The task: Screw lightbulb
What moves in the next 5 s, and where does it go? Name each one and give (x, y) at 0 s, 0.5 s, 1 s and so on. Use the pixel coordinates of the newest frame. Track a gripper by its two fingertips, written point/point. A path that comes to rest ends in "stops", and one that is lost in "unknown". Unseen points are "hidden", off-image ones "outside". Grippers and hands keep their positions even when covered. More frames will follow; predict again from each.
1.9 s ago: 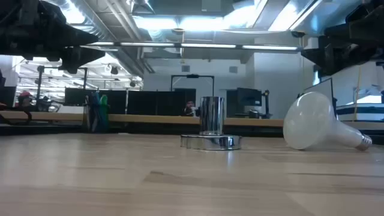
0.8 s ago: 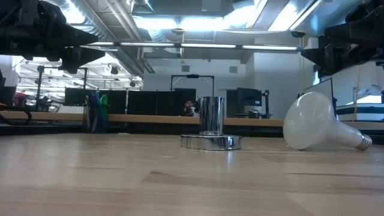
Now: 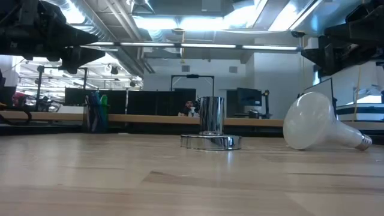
white light bulb: (323, 124) (323, 124) (323, 124) (323, 124) (323, 124) (323, 124) (323, 124) (323, 124) (323, 124) (319, 124) (302, 124)
robot's left gripper: (106, 54)/(99, 42) (106, 54)/(99, 42) (106, 54)/(99, 42) (102, 18)/outside (99, 11)/outside outside outside outside (294, 64)/(317, 52) (299, 97)/(323, 89) (279, 98)/(299, 96)

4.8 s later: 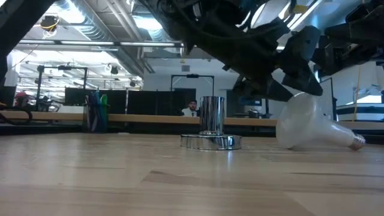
white light bulb: (316, 124) (281, 123) (258, 123) (259, 122) (260, 122) (270, 125) (272, 124) (281, 124) (304, 125) (335, 125) (352, 124)
chrome lamp socket base: (211, 127) (199, 126) (191, 126) stops
robot's left gripper: (292, 102)/(315, 97) (252, 100)/(264, 102) (279, 56)/(296, 47) (231, 83)/(250, 81) (242, 85)/(267, 75) (233, 111)/(253, 112) (221, 104)/(229, 115) (278, 96)/(303, 87) (284, 130)/(309, 123) (281, 146)/(305, 147) (309, 129)/(329, 136)

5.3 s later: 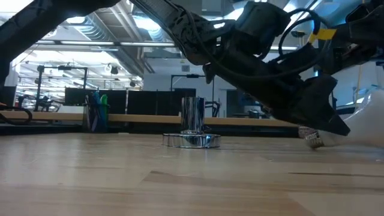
white light bulb: (362, 122) (380, 122) (383, 122) (383, 93) (344, 55) hidden hidden hidden hidden hidden hidden
robot's left gripper: (320, 126)/(340, 131) (341, 125)/(362, 133) (343, 139)/(354, 143) (350, 110)/(359, 111) (274, 61)/(277, 58) outside outside outside outside outside (230, 1)/outside
robot's right gripper: (327, 24)/(304, 46) (327, 24)/(304, 46) (327, 25)/(304, 46) (327, 25)/(304, 46) (327, 25)/(304, 46) (327, 21)/(304, 44) outside/(312, 0) outside outside outside outside

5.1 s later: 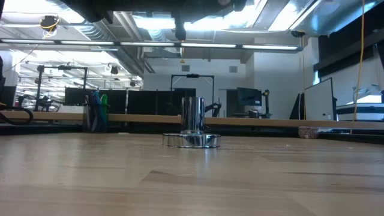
white light bulb: hidden hidden hidden hidden (242, 1) (242, 4) (236, 10) (235, 8) hidden hidden hidden
chrome lamp socket base: (191, 126) (191, 126) (191, 126) (191, 126) (191, 126) (191, 126) (191, 126) (202, 126) (206, 93) (210, 60) (210, 33)
robot's left gripper: (230, 2)/outside outside outside (221, 6)/outside (179, 68)/(182, 58) (166, 104)/(163, 105) (184, 117)/(184, 115) (210, 128)/(212, 128) (215, 126)/(218, 124) (223, 63)/(221, 52) (225, 32)/(222, 17)
robot's right gripper: outside outside outside outside outside (230, 2)/(228, 13) (223, 13)/(221, 22) (222, 9)/(220, 19) (221, 7)/(218, 18) outside outside

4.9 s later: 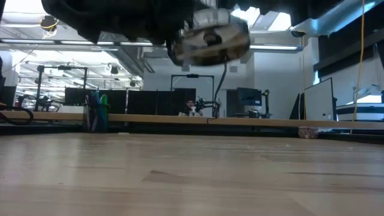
white light bulb: hidden hidden (208, 1) (210, 1) (206, 7) (205, 9) (207, 5) (211, 1) hidden hidden hidden
chrome lamp socket base: (211, 31) (207, 43) (204, 52) (203, 57) (196, 69) (195, 68) (197, 65) (202, 56) (220, 17) (219, 20) (216, 27)
robot's left gripper: (226, 37)/(223, 22) (222, 47)/(223, 36) (216, 50)/(221, 43) (214, 54)/(221, 48) (206, 71)/(213, 68) (205, 71)/(213, 68) (206, 69)/(214, 66) (212, 62)/(219, 57) (234, 18)/(236, 3) (234, 20)/(236, 4) (228, 35)/(233, 24)
robot's right gripper: outside outside (192, 11)/(196, 20) (196, 26)/(202, 35) (190, 33)/(196, 41) (189, 30)/(196, 41) (191, 17)/(199, 33) (221, 4)/(222, 19) outside outside outside

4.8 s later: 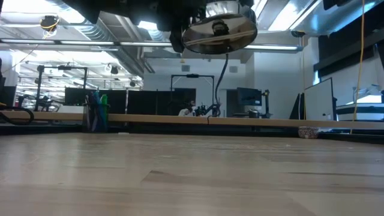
chrome lamp socket base: (219, 22) (213, 35) (208, 41) (213, 24) (223, 6) (221, 12) (210, 33) (206, 30) (223, 11) (224, 4) (217, 24)
robot's left gripper: (232, 28)/(235, 14) (222, 38)/(230, 29) (211, 45)/(221, 38) (221, 35)/(229, 27) outside (235, 16)/(238, 1) (218, 30)/(227, 23) (213, 32)/(223, 26) (237, 12)/outside (241, 1)/outside (225, 32)/(233, 23)
robot's right gripper: outside outside outside/(208, 6) outside outside outside outside outside outside outside outside

